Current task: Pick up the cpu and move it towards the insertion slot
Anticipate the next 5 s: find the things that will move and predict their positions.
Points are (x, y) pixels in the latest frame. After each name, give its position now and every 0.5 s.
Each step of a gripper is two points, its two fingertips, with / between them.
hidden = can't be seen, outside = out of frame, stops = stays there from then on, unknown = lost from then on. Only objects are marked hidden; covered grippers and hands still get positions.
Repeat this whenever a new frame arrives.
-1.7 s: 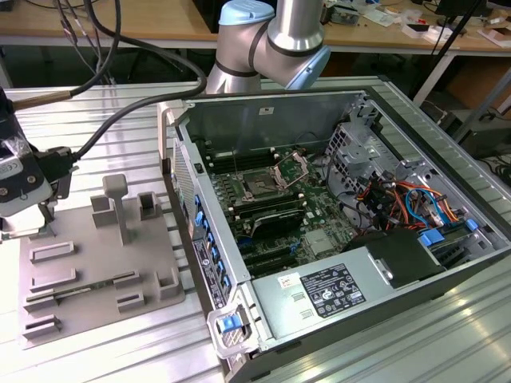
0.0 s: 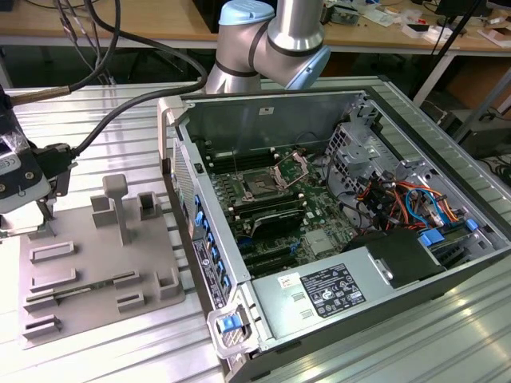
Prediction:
silver CPU chip: (18, 227) (18, 226) (17, 225) (17, 224) (17, 224) (17, 223) (16, 222) (15, 220) stops
gripper: (52, 219)/(8, 228) (51, 219)/(8, 228) (51, 218)/(7, 227) (51, 218)/(7, 226) (50, 217)/(7, 226) (50, 216)/(6, 225) (50, 216)/(6, 225) (49, 214)/(4, 223) stops

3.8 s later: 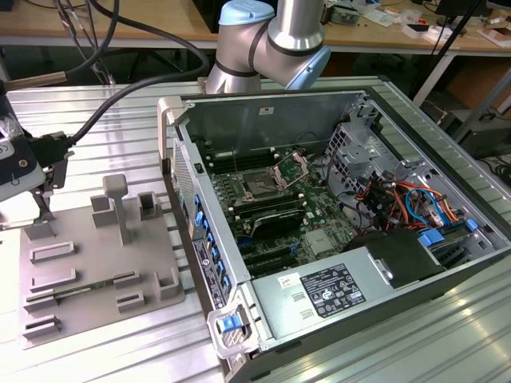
silver CPU chip: (14, 219) (14, 219) (13, 218) (13, 217) (12, 215) (11, 214) (11, 214) stops

